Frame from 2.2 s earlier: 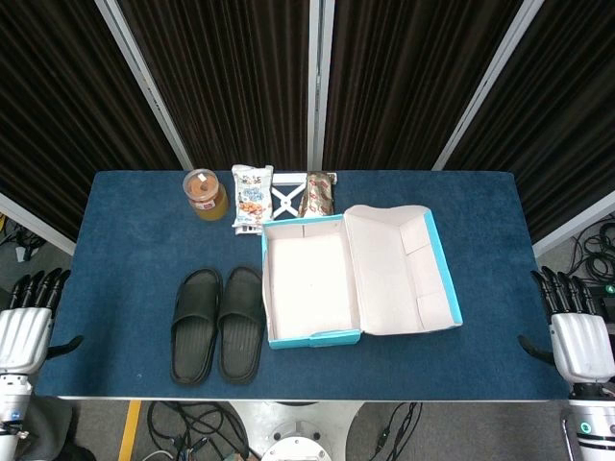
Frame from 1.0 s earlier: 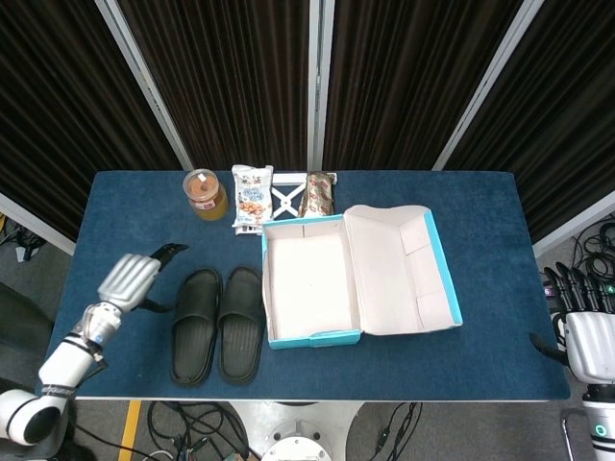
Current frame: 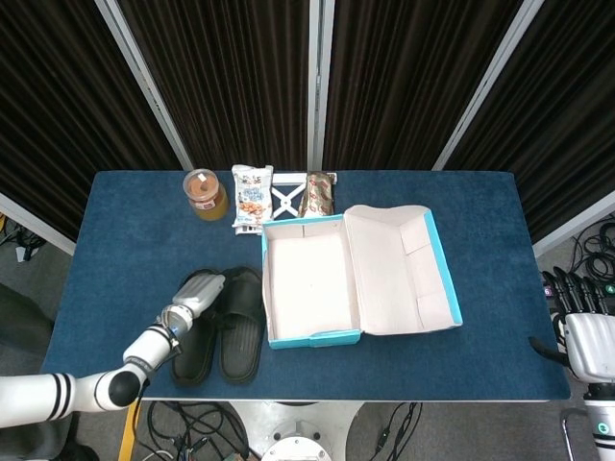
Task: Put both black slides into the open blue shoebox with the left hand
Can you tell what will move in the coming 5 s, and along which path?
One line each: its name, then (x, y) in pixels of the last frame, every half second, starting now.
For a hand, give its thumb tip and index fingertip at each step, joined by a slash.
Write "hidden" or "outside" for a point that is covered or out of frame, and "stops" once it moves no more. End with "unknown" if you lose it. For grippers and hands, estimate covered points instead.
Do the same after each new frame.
black slide sandal: (241, 325) (241, 324) (237, 314) (228, 283) (277, 252) (317, 253) (325, 261) (328, 271) (330, 280) stops
left robot hand: (233, 327)/(245, 275) (232, 323)/(241, 275) (223, 309)/(229, 265) (207, 281)/(214, 237) (250, 253)/(254, 203) (293, 255)/(297, 208) (301, 262)/(305, 218) (305, 271)/(308, 229) (309, 281)/(312, 241) (310, 289)/(315, 245) (305, 289)/(315, 233)
right robot hand: (529, 338)/(542, 272) (531, 339)/(546, 274) (531, 338)/(546, 272) (532, 335)/(546, 270) (535, 331)/(549, 264) (541, 334)/(556, 267) stops

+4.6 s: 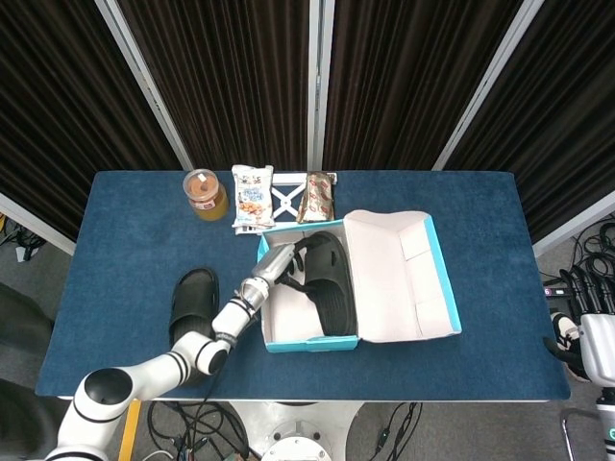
black slide sandal: (195, 327) (195, 327) (195, 327) (195, 327) (194, 328) (186, 318) (207, 279) (250, 253) (275, 260) (282, 278) (286, 288)
left robot hand: (309, 290)/(315, 244) (304, 288)/(315, 230) (223, 308)/(236, 249) (181, 322)/(194, 267) (189, 324)/(201, 279) (178, 310)/(187, 269) (190, 275)/(196, 230) (230, 253)/(235, 206) (256, 263)/(264, 214) (264, 278)/(275, 233) (269, 285)/(281, 242)
right robot hand: (543, 338)/(559, 270) (541, 336)/(558, 269) (535, 333)/(550, 267) (532, 332)/(546, 266) (533, 333)/(548, 267) (534, 333)/(550, 267) (536, 332)/(553, 266) (539, 334)/(557, 267) stops

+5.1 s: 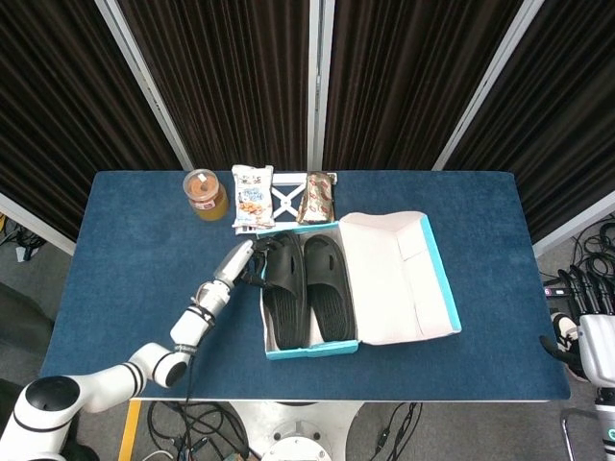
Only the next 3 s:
left robot hand: (270, 286)/(282, 244) (275, 293)/(284, 246) (260, 294)/(277, 243) (267, 302)/(284, 254) (273, 305)/(289, 257) (183, 284)/(184, 232) (104, 308)/(93, 257)

